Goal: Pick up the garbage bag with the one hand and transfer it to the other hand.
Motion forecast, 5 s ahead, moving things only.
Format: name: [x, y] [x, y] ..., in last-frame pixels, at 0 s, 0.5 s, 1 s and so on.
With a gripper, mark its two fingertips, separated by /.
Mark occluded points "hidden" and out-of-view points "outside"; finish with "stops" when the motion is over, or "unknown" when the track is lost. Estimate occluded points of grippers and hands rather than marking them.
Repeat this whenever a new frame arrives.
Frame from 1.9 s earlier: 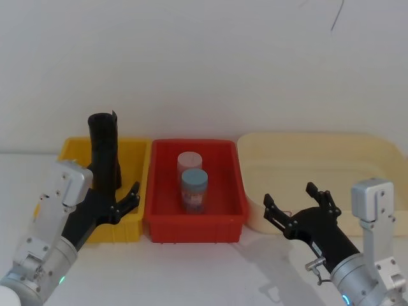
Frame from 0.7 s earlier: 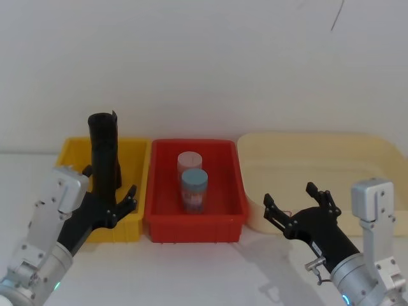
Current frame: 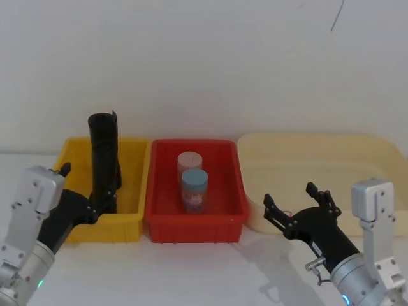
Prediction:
black garbage bag roll: [104, 177] [104, 177] [104, 177] [104, 177] [104, 177] [106, 175] [111, 170] [116, 166] [139, 154] [164, 147] [178, 142]
robot's left gripper: [73, 165]/[116, 185] [69, 159]/[110, 178] [73, 156]/[112, 174] [78, 154]/[115, 172] [86, 150]/[121, 169] [98, 149]/[125, 163] [104, 149]/[120, 158] [120, 135]/[133, 144] [146, 124]/[158, 134] [173, 117]/[182, 128] [187, 111]/[196, 122]

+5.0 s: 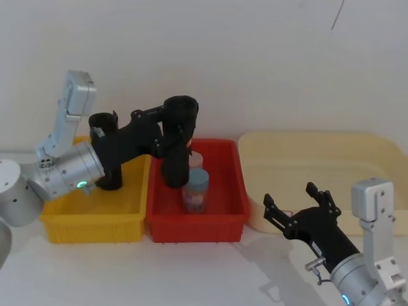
black garbage bag roll: [178, 142] [190, 135] [198, 132] [207, 130] [216, 128] [227, 129] [234, 138] [236, 142] [238, 145] stops
robot's left gripper: [187, 111]/[196, 122] [199, 105]/[207, 117] [209, 102]/[216, 114] [218, 101]/[224, 113] [227, 97]/[233, 109] [239, 99]/[245, 111] [245, 108]/[251, 120] [246, 113]/[252, 124] [248, 114]/[254, 125] stops
robot's right gripper: [266, 199]/[307, 187] [265, 200]/[305, 187] [255, 201]/[295, 187] [246, 199]/[285, 183] [235, 196]/[273, 179] [229, 191]/[266, 174] [231, 187]/[269, 172] [228, 188]/[266, 173] [220, 192]/[258, 175] [216, 189]/[254, 172] [212, 184]/[250, 167]

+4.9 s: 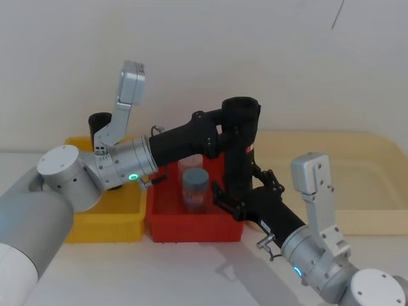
black garbage bag roll: [240, 147] [239, 148] [240, 147] [241, 146] [244, 143] [260, 135] [281, 129] [299, 155] [306, 175] [298, 183] [282, 193]
robot's left gripper: [250, 114]/[256, 125] [249, 116]/[255, 127] [249, 116]/[255, 127] [248, 113]/[258, 132] [244, 109]/[260, 138] [244, 109]/[260, 138] [244, 109]/[260, 138] [244, 109]/[260, 138] [244, 109]/[260, 138] [235, 104]/[252, 133] [199, 91]/[222, 119]
robot's right gripper: [213, 185]/[250, 168] [214, 177]/[244, 165] [219, 172]/[241, 163] [220, 170]/[242, 161] [224, 167]/[246, 159] [240, 156]/[263, 150] [262, 148]/[284, 143] [282, 144]/[305, 142] [281, 143]/[319, 140] [265, 149]/[304, 142] [243, 162]/[281, 150]

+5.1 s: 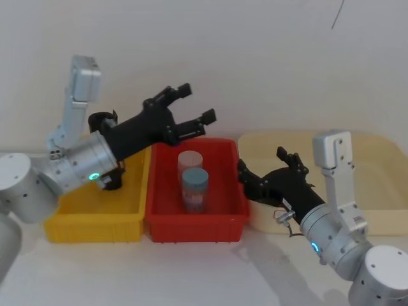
clear jar with blue lid: [195, 191] [195, 191] [195, 191] [195, 191] [195, 191] [195, 191] [195, 191] [195, 191] [195, 191] [196, 190] [201, 179]
robot's left gripper: [190, 88]/[214, 116] [148, 78]/[178, 105] [131, 74]/[163, 101] [126, 73]/[158, 100] stops
robot's right gripper: [238, 165]/[277, 152] [225, 172]/[263, 157] [203, 180]/[240, 162] [188, 185]/[224, 165] [182, 187]/[216, 166] [173, 191]/[206, 169] [171, 189]/[204, 168] [175, 185]/[208, 166] [177, 190]/[209, 170] [180, 191]/[209, 174] [184, 189]/[206, 177]

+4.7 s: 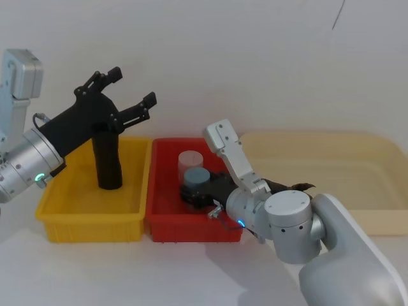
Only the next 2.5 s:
clear jar with blue lid: [196, 190] [204, 171] [213, 152] [233, 133] [274, 112] [291, 146]
robot's right gripper: [182, 190]/[207, 176] [184, 186]/[207, 174] [191, 158]/[215, 148] [219, 121]/[244, 114] [260, 102]/[286, 98] [289, 107]/[320, 104]

